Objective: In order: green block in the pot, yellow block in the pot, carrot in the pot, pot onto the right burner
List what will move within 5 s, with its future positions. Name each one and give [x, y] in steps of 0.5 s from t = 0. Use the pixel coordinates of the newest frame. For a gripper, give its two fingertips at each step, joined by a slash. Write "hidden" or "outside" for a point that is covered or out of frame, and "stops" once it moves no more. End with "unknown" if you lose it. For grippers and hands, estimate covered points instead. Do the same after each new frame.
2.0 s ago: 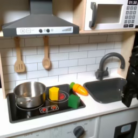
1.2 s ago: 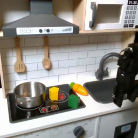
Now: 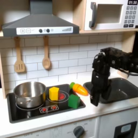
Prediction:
green block: [74, 102] [74, 102] [74, 102] [74, 102] [74, 102] [74, 102] [74, 103] [74, 103] [74, 103] [70, 92] [62, 89]
gripper: [96, 104]/[104, 98] [89, 105]/[96, 99] [82, 102]/[89, 97] [76, 103]/[82, 97] [73, 106]/[79, 101] [72, 110]/[79, 104] [70, 110]/[77, 104] [68, 109]/[75, 103] [70, 106]/[74, 103] [68, 94]/[71, 90] [59, 86]/[63, 83]

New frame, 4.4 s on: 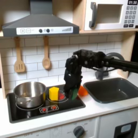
green block: [72, 93] [63, 90] [55, 86] [46, 82] [39, 83] [36, 84] [35, 85] [34, 85] [32, 90] [31, 92] [32, 96]
gripper: [69, 96]/[72, 93] [61, 87]/[65, 83] [51, 85]/[55, 81] [42, 85]/[46, 81] [35, 85]/[39, 82] [32, 86]/[36, 83] [30, 87]/[35, 83] [29, 88]/[34, 84] [28, 92]/[32, 89] [26, 95]/[31, 91] [28, 99]/[33, 95]

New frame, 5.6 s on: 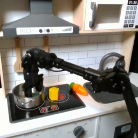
gripper: [29, 96]/[37, 89] [32, 88]/[40, 81] [40, 81]/[48, 76] [49, 79]/[57, 74] [52, 85]/[60, 79] [53, 88]/[61, 82] [52, 89]/[60, 84] [51, 91]/[59, 85] [51, 91]/[59, 85] [50, 93]/[58, 88] [52, 100]/[60, 94]

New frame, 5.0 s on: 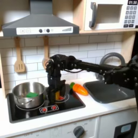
gripper: [52, 100]/[60, 94] [55, 98]/[59, 95] [55, 96]/[62, 91] [54, 93]/[62, 87] [54, 95]/[62, 90] [54, 96]/[62, 91] [54, 96]/[61, 91] [52, 94]/[60, 88] [52, 96]/[60, 91] [53, 99]/[61, 93] [52, 95]/[60, 89]

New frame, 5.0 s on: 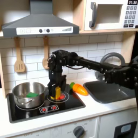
yellow block: [55, 93] [54, 93] [56, 92] [58, 81] [54, 79] [45, 83] [40, 84] [37, 85] [35, 86] [34, 88] [35, 89]
gripper: [52, 95]/[60, 89] [51, 94]/[57, 90] [53, 92]/[59, 88] [58, 80]/[63, 77] [50, 80]/[56, 75] [42, 83]/[48, 78] [35, 84]/[41, 79] [30, 88]/[36, 83] [32, 87]/[38, 82] [31, 88]/[38, 82] [34, 84]/[42, 78]

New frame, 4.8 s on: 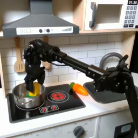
yellow block: [34, 89] [35, 90] [32, 92] [31, 93] stops
gripper: [31, 88]/[39, 82] [37, 79]/[46, 74] [42, 81]/[50, 75] [47, 83]/[55, 77] [56, 82]/[64, 77] [63, 80]/[70, 75] [68, 80]/[76, 75] [72, 82]/[79, 78] [75, 84]/[82, 79] [75, 84]/[82, 79] [76, 86]/[83, 81]

